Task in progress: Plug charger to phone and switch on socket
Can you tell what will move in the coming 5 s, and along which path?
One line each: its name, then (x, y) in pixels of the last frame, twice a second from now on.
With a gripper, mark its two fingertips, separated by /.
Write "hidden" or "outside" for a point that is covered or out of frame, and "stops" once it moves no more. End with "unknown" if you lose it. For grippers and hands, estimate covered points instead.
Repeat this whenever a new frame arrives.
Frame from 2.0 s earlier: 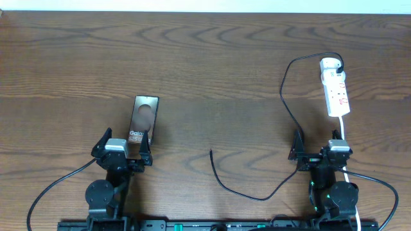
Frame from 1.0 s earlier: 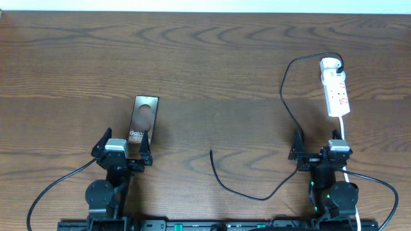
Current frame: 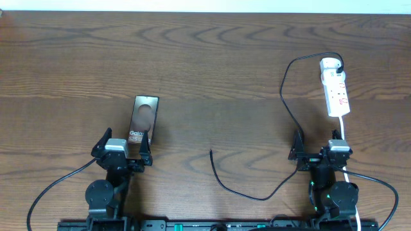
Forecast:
robot's left gripper: (114, 130)/(146, 133) (116, 130)/(148, 133) (105, 108)/(141, 109) (117, 83)/(148, 80) (124, 95)/(153, 92) (127, 99)/(155, 98) (132, 118)/(160, 118) (129, 119)/(157, 119) (130, 118)/(157, 119) (130, 120)/(157, 121) (133, 118)/(160, 122)

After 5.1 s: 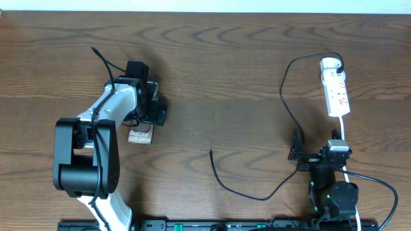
Galaxy smartphone: (143, 120) (143, 120) (143, 120) (143, 120) (143, 120) (143, 120) (143, 120) (143, 120) (143, 120) (143, 120) (142, 109)
robot's left gripper: (134, 117)/(161, 121) (134, 117)/(161, 121) (134, 117)/(161, 122) (132, 119)/(159, 124) (131, 119)/(158, 123) (133, 119)/(156, 123) (133, 119)/(155, 123) (134, 119)/(154, 123) (134, 119)/(154, 123) (134, 119)/(154, 122) (131, 111)/(152, 115)

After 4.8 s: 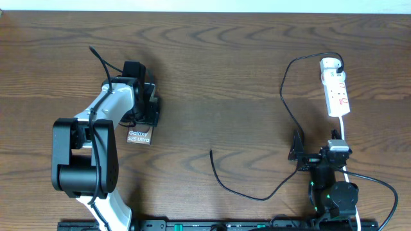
Galaxy smartphone: (143, 120) (141, 92) (165, 88) (165, 84) (164, 81) (160, 85) (151, 100) (142, 116) (139, 122) (145, 119) (146, 119)
robot's left gripper: (134, 119)/(153, 122) (132, 91)/(155, 93) (159, 93)/(175, 82) (162, 94)/(159, 67) (167, 94)/(159, 68) (166, 94)/(158, 67) (147, 121)/(143, 96) (131, 138)/(131, 114) (134, 133)/(135, 110) (141, 129)/(143, 106) (142, 129)/(144, 106)
robot's right gripper: (297, 130)/(332, 131) (297, 130)/(332, 131) (297, 130)/(332, 131) (297, 130)/(332, 131) (297, 130)/(332, 131) (297, 130)/(332, 131) (297, 130)/(332, 131) (297, 130)/(332, 131) (285, 132)/(318, 126) (254, 92)/(276, 76) (223, 77)/(224, 66)

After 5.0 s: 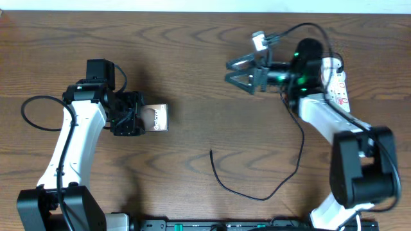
Galaxy smartphone: (146, 119) (149, 119) (150, 118) (151, 118) (152, 117) (156, 117) (160, 117) (162, 117) (162, 117) (171, 111) (181, 103)
robot's left gripper: (142, 129)/(144, 106) (144, 130)/(145, 107) (144, 130)/(145, 107) (145, 130)/(145, 107) (149, 129)/(149, 106) (152, 129)/(152, 106) (157, 128)/(158, 105) (158, 128)/(160, 105) (158, 128)/(160, 105) (158, 115)/(159, 110) (156, 114)/(163, 88)
robot's right gripper: (223, 77)/(224, 66) (174, 90)/(182, 86) (168, 93)/(184, 95) (158, 108)/(172, 109) (156, 114)/(165, 114) (156, 114)/(164, 114) (156, 114)/(164, 114) (158, 115)/(165, 115) (160, 115)/(164, 115) (162, 119)/(162, 119) (176, 108)/(176, 108)

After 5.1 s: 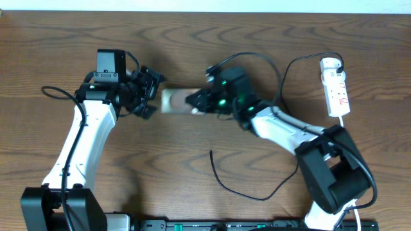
Galaxy smartphone: (184, 101) (221, 58) (204, 55) (184, 72) (179, 71) (175, 68) (172, 68) (124, 83) (120, 103) (109, 104) (109, 104)
robot's left gripper: (156, 106)/(166, 80) (161, 72)/(170, 50) (165, 66)/(168, 49) (165, 65)/(165, 46) (159, 56)/(158, 48) (158, 54)/(158, 53) (152, 53)/(152, 52) (107, 66)/(106, 66) (103, 81)/(103, 81) (94, 83)/(93, 82) (94, 83)/(93, 82)
robot's right gripper: (185, 101)/(186, 101) (228, 57)/(228, 57) (213, 55)/(213, 55) (187, 71)/(187, 71) (182, 70)/(182, 70) (181, 68)/(181, 69) (180, 60)/(187, 75) (197, 86)/(214, 98) (197, 131)/(227, 130) (201, 152)/(227, 151) (207, 159)/(219, 158)

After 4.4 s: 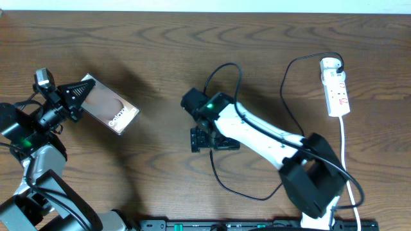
Galaxy smartphone: (109, 104) (109, 104) (109, 104) (109, 104) (109, 104) (109, 104) (109, 104) (109, 104) (110, 104) (119, 104) (128, 105)
black charger cable: (302, 143) (302, 143) (302, 143) (302, 143) (302, 143) (302, 143) (302, 143) (297, 142) (278, 139) (273, 138) (268, 137)
robot's left gripper: (94, 83)/(93, 82) (94, 83)/(93, 82) (94, 83)/(93, 82) (94, 83)/(93, 82) (94, 83)/(93, 82) (94, 83)/(93, 82) (94, 83)/(93, 82) (94, 83)/(93, 82) (94, 83)/(93, 82) (96, 82)/(95, 82) (118, 80)/(118, 80)
robot's right gripper: (200, 148)/(227, 147) (206, 159)/(221, 158) (207, 159)/(217, 158) (208, 159)/(215, 159) (209, 161)/(211, 161) (208, 161)/(211, 161) (206, 160)/(210, 160) (208, 159)/(208, 159) (168, 135)/(168, 135) (162, 140)/(162, 140) (160, 144)/(160, 144)

